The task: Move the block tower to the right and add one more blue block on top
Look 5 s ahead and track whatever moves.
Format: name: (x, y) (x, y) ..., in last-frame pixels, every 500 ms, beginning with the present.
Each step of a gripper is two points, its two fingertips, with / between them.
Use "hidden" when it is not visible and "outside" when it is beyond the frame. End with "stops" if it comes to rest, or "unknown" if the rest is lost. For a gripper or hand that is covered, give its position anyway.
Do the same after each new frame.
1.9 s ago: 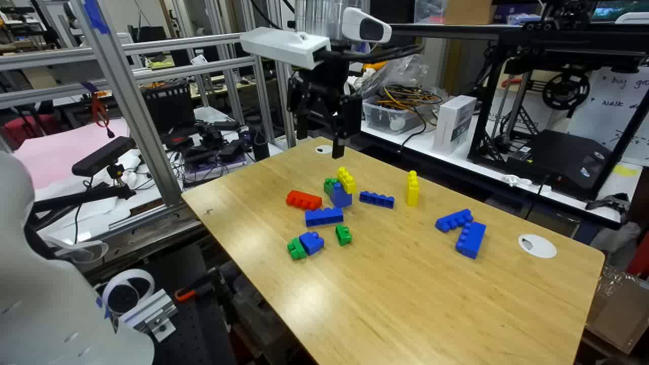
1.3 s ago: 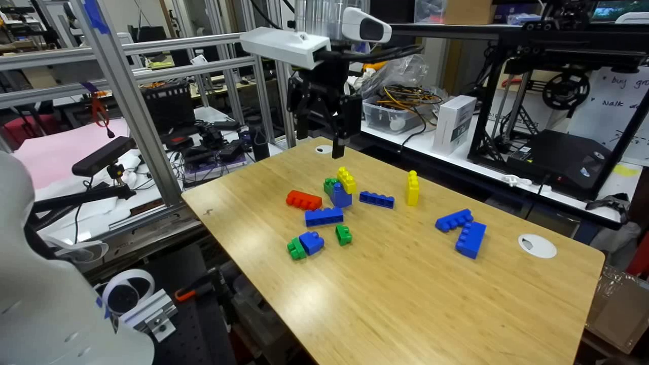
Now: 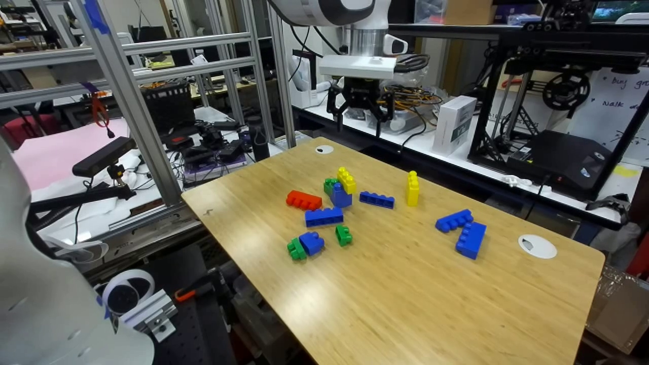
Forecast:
gripper: (378, 135)/(342, 131) (375, 132)/(343, 130) (375, 132)/(343, 131) (372, 148)/(342, 146) (356, 151)/(330, 152) (351, 156)/(326, 159) (351, 161)/(329, 165) (358, 168)/(335, 173) (358, 168)/(336, 172) (355, 172)/(333, 176) (355, 175)/(332, 179)

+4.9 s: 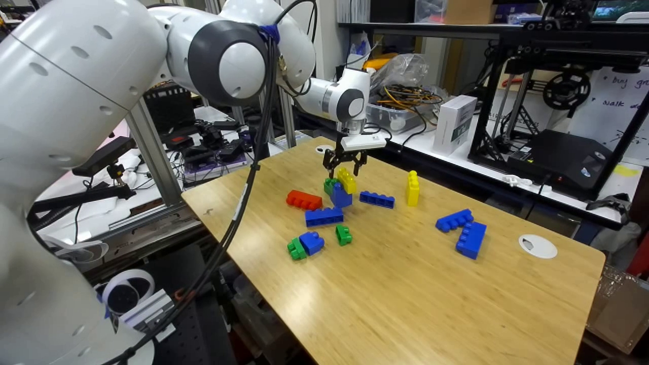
yellow, blue and green block tower: (343, 189) (343, 188) (347, 191) (353, 194) (360, 202) (367, 210) (372, 216) stops
gripper: (355, 175)/(333, 178) (350, 178)/(336, 180) (348, 179)/(340, 180) (360, 182)/(351, 184) (376, 190)/(367, 191) (385, 200)/(376, 202) (380, 201)/(374, 205) (379, 200)/(376, 205) (377, 197)/(377, 202) stops

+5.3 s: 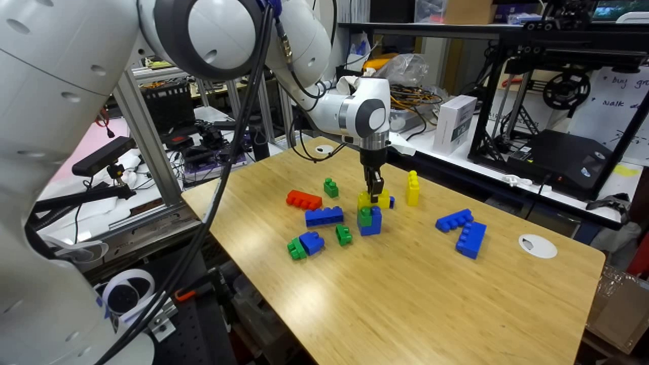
gripper: (372, 196)/(375, 202) (369, 189)/(376, 200) (360, 165)/(359, 177) (331, 160)/(314, 170) (326, 166)/(299, 171) (346, 189)/(315, 189) (346, 195)/(318, 188) (343, 205)/(321, 192) (340, 224)/(327, 206) (332, 233)/(323, 215) (325, 234)/(311, 217)

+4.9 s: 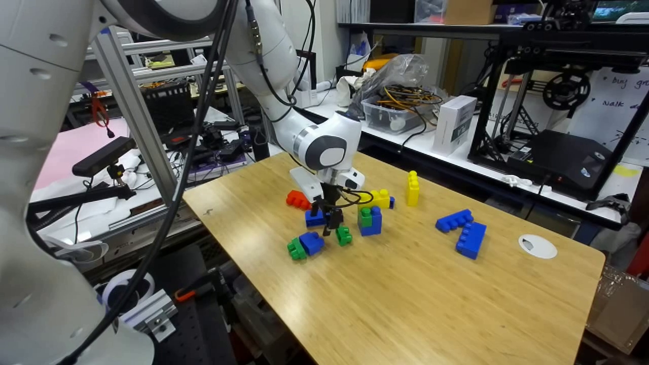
small blue block: (311, 242) (311, 242) (311, 242) (311, 242) (311, 242) (311, 242) (311, 242) (311, 241) (321, 216) (335, 198) (350, 186)
gripper: (327, 234)/(314, 217) (323, 236)/(307, 219) (323, 240)/(307, 223) (326, 246)/(311, 228) (327, 246)/(312, 229) (324, 247)/(309, 230) (322, 248)/(308, 231) (321, 246)/(310, 234) (330, 228)/(316, 217) (344, 193)/(326, 186) (365, 183)/(345, 178)

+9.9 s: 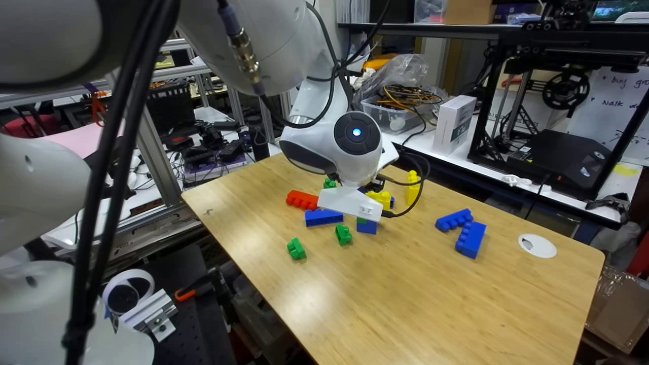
gripper: (367, 189)/(345, 184) (367, 189)/(345, 184) (367, 189)/(345, 184) (367, 189)/(345, 184) (370, 185)/(348, 181) (375, 200)/(354, 194) (379, 198)/(358, 193) (382, 196)/(361, 192) (377, 197)/(357, 192) (376, 195)/(356, 191) (384, 198)/(364, 194)

